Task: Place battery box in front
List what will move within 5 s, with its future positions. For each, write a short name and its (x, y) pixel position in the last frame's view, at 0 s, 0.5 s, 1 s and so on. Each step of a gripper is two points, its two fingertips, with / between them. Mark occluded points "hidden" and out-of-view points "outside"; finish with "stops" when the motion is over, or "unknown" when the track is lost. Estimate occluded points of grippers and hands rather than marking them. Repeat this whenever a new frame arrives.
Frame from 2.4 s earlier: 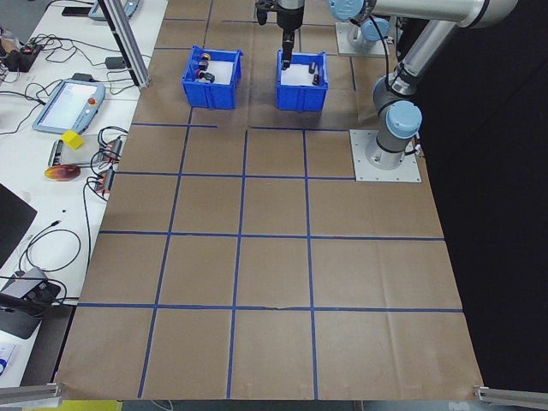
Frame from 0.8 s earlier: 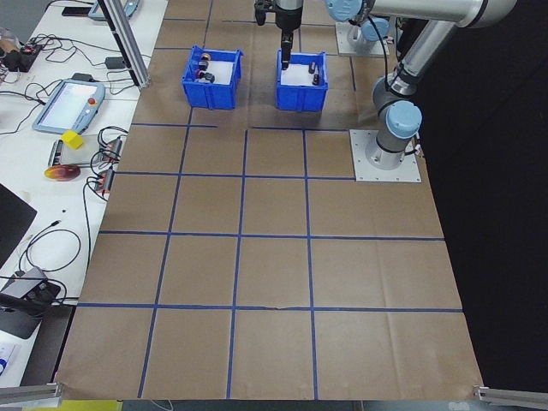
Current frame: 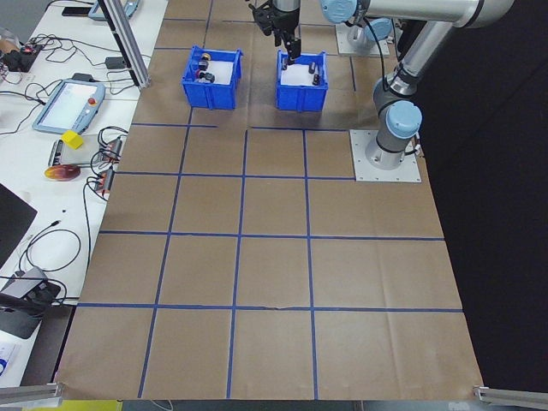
blue bin with colored buttons: (212, 78) (212, 78) (212, 78) (212, 78) (212, 78) (212, 78) (212, 77) (207, 61) (202, 41) (197, 21) (211, 9)
blue bin with dark batteries: (301, 81) (301, 81) (301, 81) (301, 81) (301, 81) (301, 81) (301, 81) (293, 79) (284, 76) (274, 73) (247, 77)
left gripper: outside outside (215, 39)/(237, 41) (215, 54)/(238, 56) (220, 67)/(241, 69) (225, 71)/(241, 72) (231, 70)/(238, 70) (228, 53)/(233, 53) (223, 32)/(228, 33) (218, 12)/(223, 13) outside
right gripper: (278, 46)/(291, 63) (292, 53)/(310, 64) (306, 61)/(328, 66) (314, 66)/(338, 68) (315, 71)/(337, 71) (318, 74)/(333, 74) (323, 76)/(329, 76) (316, 74)/(321, 74) (306, 71)/(312, 71) (297, 68)/(302, 68) (271, 72)/(276, 72)

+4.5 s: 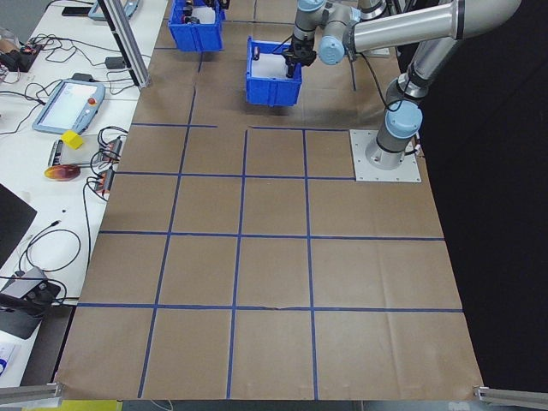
blue bin with colored buttons: (197, 21) (211, 9) (226, 5) (242, 3) (254, 1) (260, 1) (268, 7) (276, 14) (281, 29) (286, 42) (288, 53)
blue bin with dark batteries: (274, 73) (247, 77) (231, 75) (216, 72) (208, 70) (211, 71) (212, 73) stops
left gripper: (218, 12)/(223, 13) outside outside outside outside outside outside (295, 6)/(300, 6) (300, 19)/(305, 19) (305, 32)/(310, 32) (307, 43)/(314, 43)
right gripper: (297, 68)/(302, 68) (271, 71)/(276, 71) (254, 69)/(259, 69) (238, 66)/(243, 66) (228, 64)/(233, 64) (232, 64)/(237, 64) (228, 59)/(242, 60) (224, 54)/(247, 56) (244, 49)/(261, 57) (264, 46)/(275, 60) (279, 49)/(285, 64)

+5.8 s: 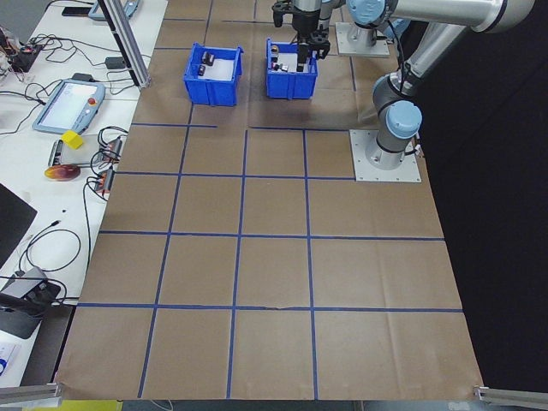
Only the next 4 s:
left gripper: (310, 60)/(320, 61) (304, 52)/(318, 53) (298, 44)/(316, 45) (295, 39)/(315, 41) outside outside outside outside outside

